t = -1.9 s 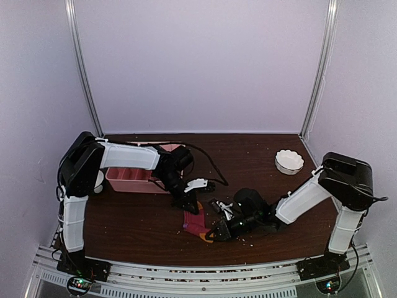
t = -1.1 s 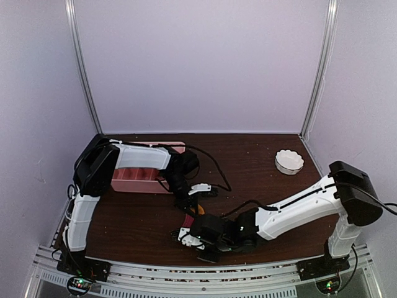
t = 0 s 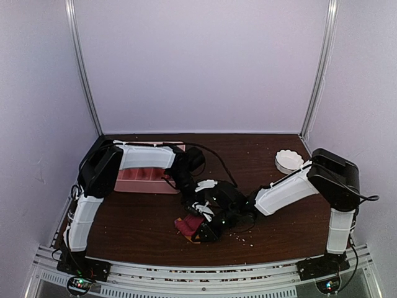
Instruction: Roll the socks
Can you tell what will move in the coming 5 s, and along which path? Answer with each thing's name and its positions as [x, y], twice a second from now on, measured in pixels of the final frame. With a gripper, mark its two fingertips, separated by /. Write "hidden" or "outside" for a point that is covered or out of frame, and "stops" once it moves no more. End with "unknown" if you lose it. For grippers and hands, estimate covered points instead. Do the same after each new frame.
magenta sock with orange ends: [189, 225] [187, 224] [187, 222] [188, 221] [190, 222] [191, 221] [193, 221] [192, 224] [191, 224] [189, 221] [187, 216]
robot's left gripper: [205, 212]/[204, 215] [202, 192]/[201, 208] [180, 172]/[181, 194] [176, 168]/[175, 189] [183, 224]/[181, 234] [186, 224]/[186, 226] [189, 222]/[189, 223] [187, 227]/[187, 228] [186, 228]/[186, 229] [189, 222]/[186, 226] [191, 202]/[183, 216]
robot's right gripper: [196, 241]/[196, 241] [196, 242]/[197, 241] [197, 240]/[198, 240] [199, 239]/[199, 239] [198, 238]/[199, 238] [201, 234]/[202, 234] [218, 229]/[236, 220] [215, 247]/[229, 221] [197, 244]/[197, 226] [198, 228]/[198, 227] [199, 222]/[200, 220]

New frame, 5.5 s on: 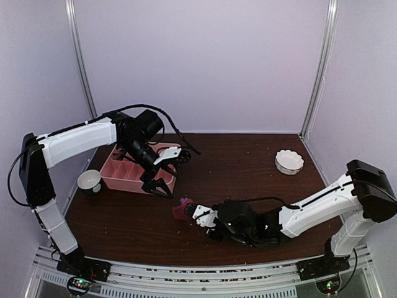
magenta sock with orange ends: [185, 211] [172, 196] [165, 188] [164, 188] [162, 188] [161, 189] [161, 187] [162, 183] [160, 176] [155, 174] [154, 173]
robot's left gripper: [181, 177]/[172, 198] [180, 139]/[171, 163] [157, 137]/[147, 167] [172, 154]/[158, 178] [171, 173]/[155, 194] [169, 179]/[159, 195] [166, 182]/[165, 184] [167, 178]/[166, 181] [171, 167]/[163, 187] [154, 136]/[139, 170] [157, 145]/[144, 173]
robot's right gripper: [197, 216]/[199, 214] [189, 193]/[191, 190] [186, 185]/[187, 183] [174, 190]/[174, 189] [171, 190]/[171, 189] [170, 191]/[170, 189] [168, 194]/[170, 182] [166, 183]/[169, 176] [168, 170]/[169, 169] [166, 165]/[166, 165] [163, 163]/[162, 164]

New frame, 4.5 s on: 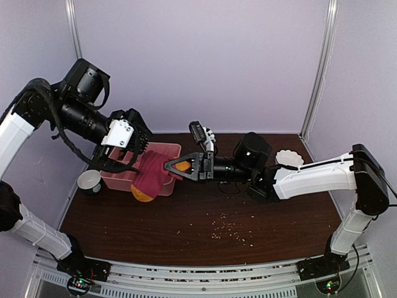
magenta sock with orange ends: [154, 174] [154, 173] [159, 162] [164, 151] [166, 153] [166, 176] [166, 183] [166, 180] [166, 175] stops
robot's left gripper: [153, 137]/[138, 170] [157, 145]/[144, 172] [162, 147]/[156, 160] [161, 144]/[159, 149] [164, 149]/[162, 154] [165, 171]/[163, 175] [166, 180]/[164, 183] [164, 182]/[162, 184] [166, 169]/[156, 184] [164, 174]/[163, 176] [164, 177]/[163, 179]
robot's right gripper: [166, 164]/[166, 165] [162, 162]/[162, 163] [160, 156]/[160, 158] [164, 148]/[162, 154] [195, 143]/[207, 137] [186, 170]/[201, 148] [165, 183]/[177, 154] [168, 177]/[170, 172] [168, 172]/[169, 170] [169, 168]/[170, 167] [161, 183]/[171, 162]

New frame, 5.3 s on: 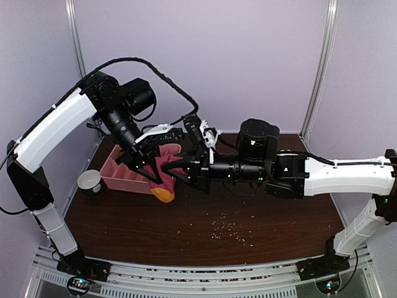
magenta sock with orange ends: [166, 176] [168, 163] [171, 151] [173, 138] [173, 131] [171, 129] [168, 149] [167, 166] [163, 171] [158, 175] [158, 171]
robot's left gripper: [163, 180]/[162, 182] [163, 154]/[156, 171] [162, 140]/[157, 159] [163, 124]/[160, 147] [165, 117]/[163, 137] [164, 119]/[164, 123] [164, 164]/[163, 167] [163, 178]/[161, 181] [156, 185]/[155, 187] [156, 189]/[154, 192] [160, 178]/[150, 190]
robot's right gripper: [161, 169]/[164, 164] [163, 162]/[165, 160] [170, 140]/[171, 140] [175, 126]/[176, 127] [171, 121]/[172, 123] [169, 123]/[172, 132] [188, 145]/[209, 135] [163, 185]/[180, 154] [161, 171]/[164, 163] [156, 173]/[156, 170] [156, 168]/[158, 165]

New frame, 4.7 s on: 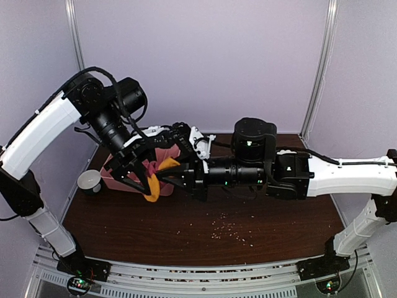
magenta sock with orange ends: [157, 176] [159, 168] [161, 160] [160, 163] [161, 159] [172, 134] [183, 109] [177, 110] [150, 105] [112, 148] [110, 162]
robot's left gripper: [159, 182]/[150, 193] [161, 178]/[155, 186] [159, 170]/[158, 173] [159, 175]/[158, 177] [159, 175]/[157, 178] [157, 123]/[149, 142] [160, 99]/[152, 105] [169, 113]/[162, 110] [143, 102]/[143, 103] [105, 147]/[107, 148] [106, 160]/[108, 161]
robot's right gripper: [157, 172]/[158, 170] [156, 164]/[158, 161] [160, 169]/[175, 150] [149, 167]/[164, 149] [160, 160]/[161, 159] [180, 140]/[182, 138] [186, 105]/[187, 105] [178, 108]/[179, 108] [177, 130]/[191, 127] [200, 140]/[221, 143] [206, 160]/[228, 160]

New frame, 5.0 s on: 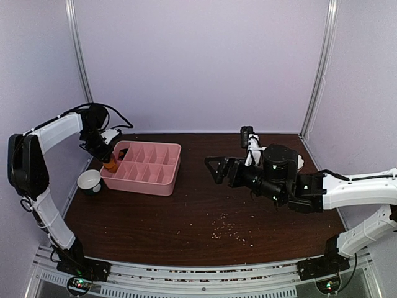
magenta sock with orange ends: [110, 163] [111, 166] [111, 170] stops
robot's left gripper: [106, 160]/[108, 161] [109, 166]/[111, 167] [107, 165]/[114, 170] [106, 161]/[115, 168] [101, 162]/[109, 169] [102, 160]/[110, 168] [75, 124]/[94, 137] [99, 160]/[117, 170] [99, 155]/[118, 163] [87, 156]/[108, 160] [81, 160]/[103, 162]
robot's right gripper: [206, 160]/[228, 160] [206, 160]/[228, 161] [205, 164]/[226, 164] [205, 165]/[226, 165] [204, 166]/[225, 166] [206, 168]/[227, 168] [240, 154]/[264, 155] [303, 154]/[327, 160] [311, 160]/[334, 167] [302, 157]/[324, 160] [300, 155]/[322, 158]

